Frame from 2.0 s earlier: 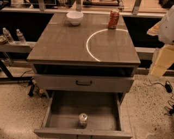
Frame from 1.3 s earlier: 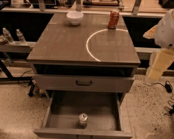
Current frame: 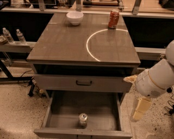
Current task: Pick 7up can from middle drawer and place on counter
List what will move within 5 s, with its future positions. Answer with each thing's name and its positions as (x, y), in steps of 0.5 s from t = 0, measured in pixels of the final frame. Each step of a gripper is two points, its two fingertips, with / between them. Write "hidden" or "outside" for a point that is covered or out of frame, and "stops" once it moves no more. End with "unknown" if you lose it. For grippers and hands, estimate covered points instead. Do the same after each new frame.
robot gripper with yellow fingers: (133, 121)/(124, 79) (122, 122)/(117, 83) (110, 124)/(110, 87) (104, 125)/(107, 90) (98, 122)/(103, 90) (92, 121)/(99, 93) (89, 123)/(97, 97) (89, 127)/(96, 101) (85, 127)/(93, 102) (82, 126)/(89, 104) (80, 123)/(86, 107)

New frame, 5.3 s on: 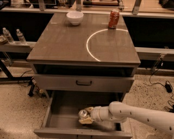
silver 7up can: (83, 117) (86, 114) (90, 111) (95, 109) (104, 107) (114, 106) (118, 104) (122, 97) (132, 80) (129, 77) (126, 65)
robot gripper with yellow fingers: (79, 121)/(83, 110) (82, 118)/(87, 107) (85, 115)/(90, 104) (90, 112)/(95, 102) (100, 111)/(105, 100) (109, 110)/(114, 99) (113, 107)/(119, 96) (117, 101)/(124, 89) (124, 85)/(134, 71) (121, 81)/(131, 67) (117, 67)/(128, 55)

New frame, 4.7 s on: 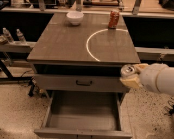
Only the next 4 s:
silver 7up can: (128, 76) (124, 59) (121, 46) (110, 44) (102, 44) (97, 44) (96, 42) (97, 44) (97, 45)
robot gripper with yellow fingers: (120, 79)/(130, 66) (116, 61)/(126, 49) (112, 48)/(123, 36) (102, 44)/(112, 34) (94, 43)/(104, 34) (89, 42)/(98, 33) (88, 41)/(97, 33) (88, 44)/(96, 33) (89, 50)/(96, 35)

